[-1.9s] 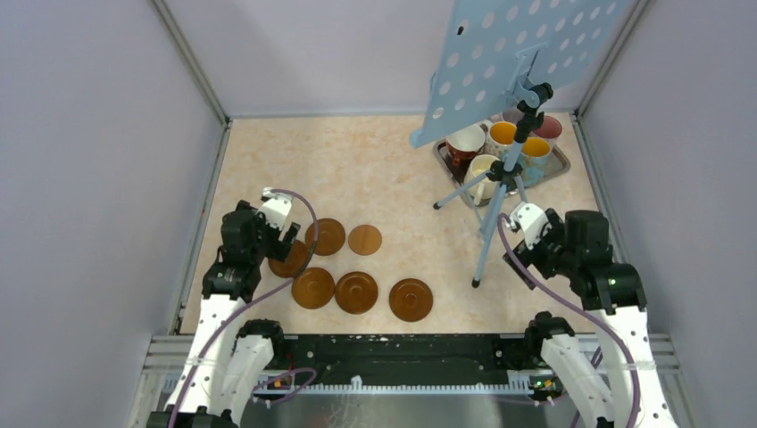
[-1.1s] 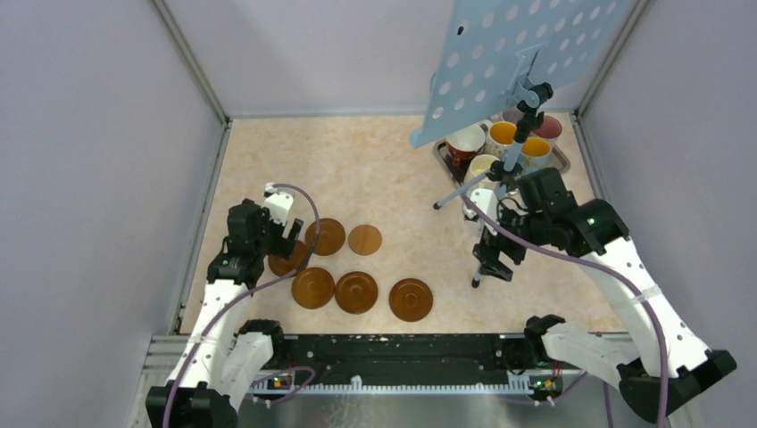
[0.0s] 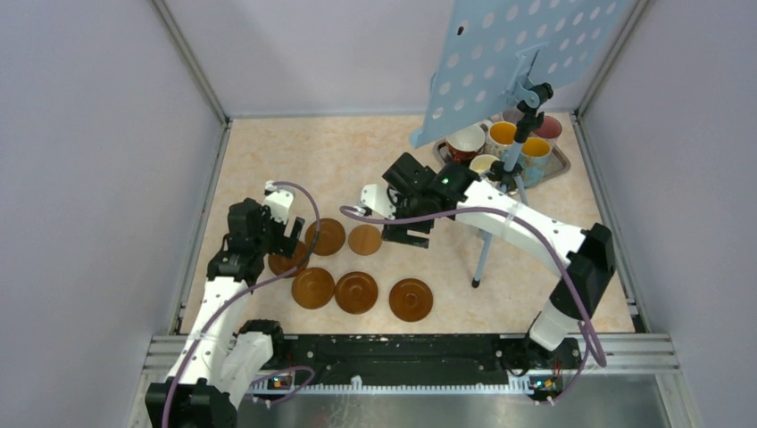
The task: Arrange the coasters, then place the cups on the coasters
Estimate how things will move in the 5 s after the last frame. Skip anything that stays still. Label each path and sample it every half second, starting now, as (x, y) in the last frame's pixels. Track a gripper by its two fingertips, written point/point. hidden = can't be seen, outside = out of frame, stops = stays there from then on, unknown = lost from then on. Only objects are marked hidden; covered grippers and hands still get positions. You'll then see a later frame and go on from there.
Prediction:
light blue music stand: (511, 104) (511, 104) (511, 104) (511, 104) (513, 104) (523, 106) (532, 108) (539, 109) (539, 109) (543, 110) (551, 114)
robot's right gripper: (413, 241)/(416, 210) (412, 222)/(417, 199) (421, 190)/(422, 187) (428, 190)/(428, 189) (439, 200)/(439, 199) (442, 194)/(443, 193) (446, 203)/(447, 202) (462, 225)/(462, 224) (471, 234)/(471, 233) (486, 247)/(486, 246) (496, 249)/(496, 248)

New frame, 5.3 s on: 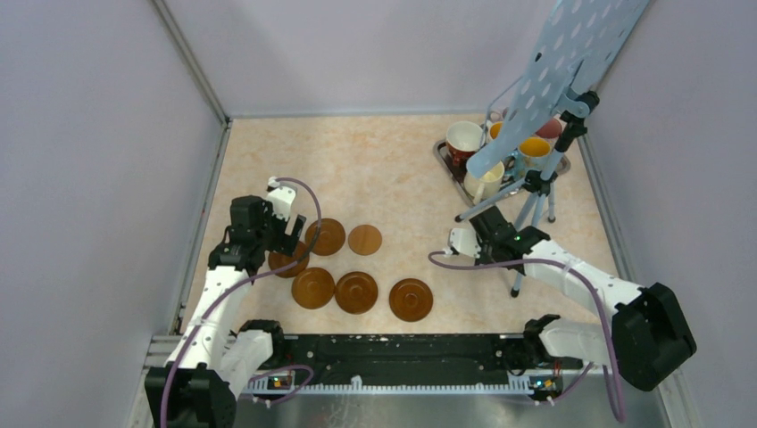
light blue music stand: (556, 116) (569, 131) (583, 133) (603, 127) (619, 125) (629, 125) (644, 126) (651, 127) stops
robot's left gripper: (261, 224)/(293, 237) (261, 225)/(293, 238) (261, 225)/(293, 238) (261, 225)/(293, 238) (262, 225)/(293, 239) (263, 225)/(294, 239) (263, 225)/(295, 239) (269, 228)/(299, 242) (283, 233)/(309, 251) (272, 241)/(297, 257) (268, 246)/(285, 256)
robot's right gripper: (509, 251)/(509, 250) (528, 253)/(528, 253) (538, 254)/(538, 254) (548, 254)/(549, 253) (560, 257)/(560, 256) (564, 257)/(565, 256) (573, 257)/(573, 257) (549, 259)/(550, 258) (482, 257)/(486, 242) (420, 237)/(431, 218) (360, 225)/(372, 207)

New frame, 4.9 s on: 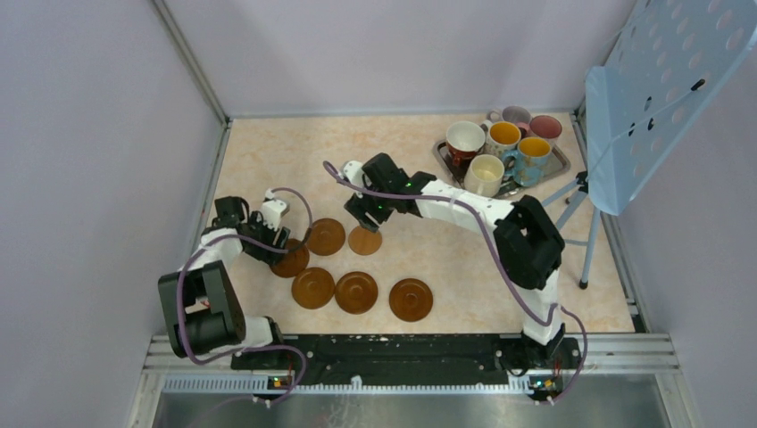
dark brown wooden coaster: (289, 258) (284, 224) (282, 184) stops
dark brown wooden coaster: (325, 236) (325, 236) (325, 236) (325, 236) (325, 236) (325, 236) (329, 214) (332, 187) stops
robot's left gripper: (266, 246)/(284, 256) (268, 211)/(280, 215) (266, 176)/(280, 179) (264, 180)/(287, 188) (291, 224)/(309, 236) (310, 221)/(325, 234) (318, 189)/(330, 196) (314, 175)/(331, 183) (288, 180)/(309, 195) (296, 247)/(312, 266) (300, 263)/(313, 284)
robot's right gripper: (363, 225)/(375, 207) (357, 221)/(370, 203) (385, 212)/(399, 196) (390, 214)/(403, 197) (409, 236)/(421, 218) (421, 242)/(434, 225) (426, 244)/(438, 227) (426, 244)/(438, 227) (425, 244)/(438, 226) stops

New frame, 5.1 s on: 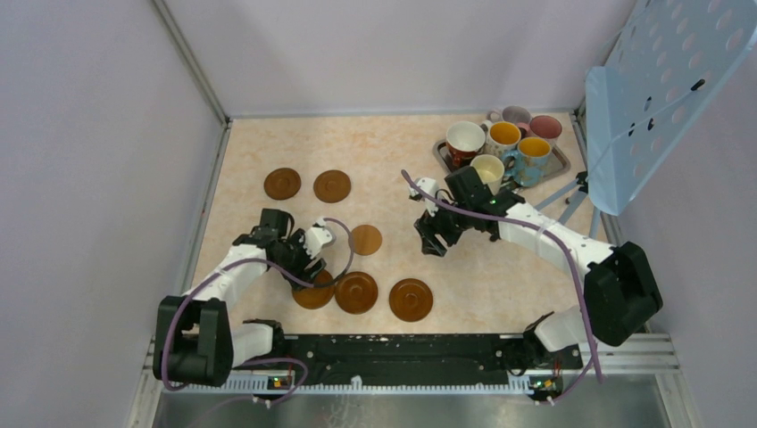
dark brown wooden coaster: (313, 287) (296, 260) (275, 233) stops
dark brown wooden coaster: (356, 292) (356, 292) (356, 292) (356, 292) (356, 292) (355, 291) (343, 276) (333, 256) (326, 242) stops
robot's left gripper: (299, 264)/(312, 284) (281, 243)/(293, 252) (258, 221)/(271, 227) (253, 202)/(275, 215) (326, 239)/(337, 264) (347, 263)/(353, 290) (336, 256)/(344, 273) (315, 226)/(325, 239) (313, 215)/(329, 235) (343, 215)/(355, 237) (357, 223)/(365, 236)

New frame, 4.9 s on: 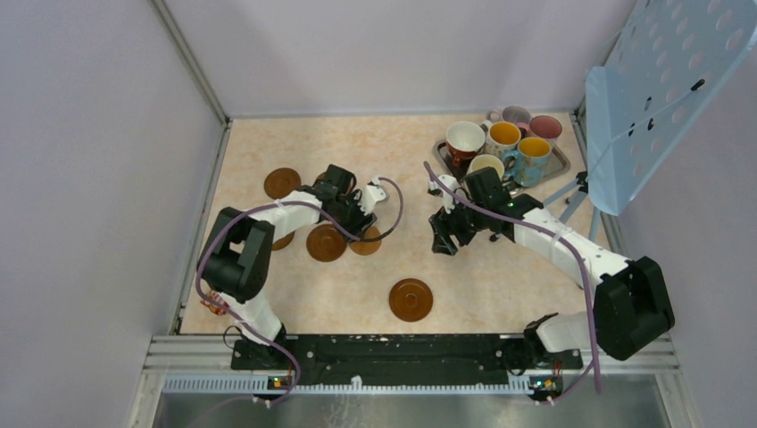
small light wooden coaster: (364, 240) (375, 218) (378, 194) stops
dark brown wooden coaster: (410, 299) (410, 299) (410, 299) (410, 299) (410, 299) (411, 300) (409, 294) (397, 272) (385, 250) (386, 242) (387, 238)
robot's left gripper: (354, 225)/(363, 239) (375, 197)/(382, 206) (367, 174)/(375, 181) (359, 175)/(375, 189) (377, 238)/(385, 259) (401, 270)/(404, 297) (411, 275)/(413, 295) (380, 242)/(387, 255) (379, 229)/(386, 241) (377, 218)/(386, 231) (371, 189)/(384, 205)
robot's right gripper: (434, 248)/(447, 233) (437, 243)/(450, 229) (437, 242)/(450, 228) (439, 243)/(452, 228) (442, 235)/(456, 221) (447, 218)/(464, 207) (448, 212)/(465, 202) (443, 211)/(459, 201) stops

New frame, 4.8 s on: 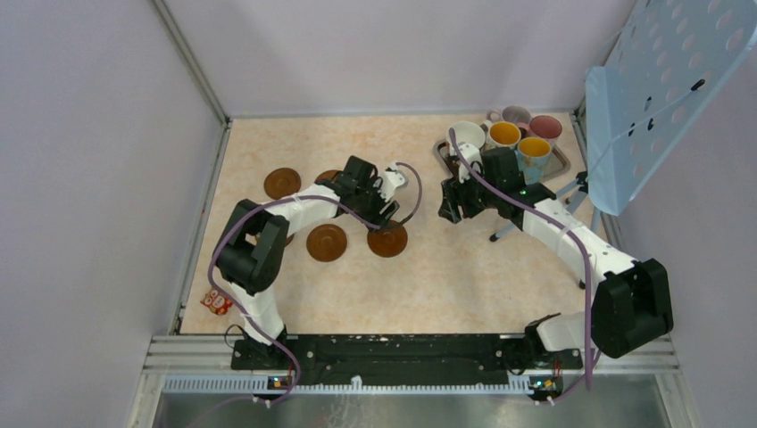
red cup with white interior: (465, 142) (465, 142) (465, 142) (465, 142) (465, 142) (465, 142) (465, 142) (466, 142) (468, 142) (463, 151) (458, 160)
cream mug: hidden hidden hidden (484, 176) (484, 176) (484, 176) (484, 176) (482, 180) (482, 181) (483, 187) (484, 193)
mauve grey mug: (513, 121) (513, 121) (513, 121) (513, 121) (513, 121) (513, 121) (513, 121) (513, 121) (513, 121) (501, 123) (491, 125)
pink mug: (543, 131) (543, 131) (543, 131) (543, 131) (543, 131) (543, 131) (543, 131) (543, 131) (543, 131) (534, 130) (525, 129)
robot's left gripper: (374, 210)/(386, 226) (368, 190)/(380, 204) (368, 203)/(379, 214) (374, 196)/(386, 207) (349, 159)/(372, 177) (341, 166)/(365, 186) (339, 164)/(364, 184) stops
robot's right gripper: (441, 212)/(456, 202) (443, 206)/(459, 196) (450, 197)/(466, 189) (445, 191)/(460, 184) (431, 182)/(445, 175) (428, 180)/(439, 175) (432, 166)/(442, 162) (435, 162)/(444, 159) (438, 160)/(439, 160) (436, 170)/(436, 169) (432, 186)/(433, 184)

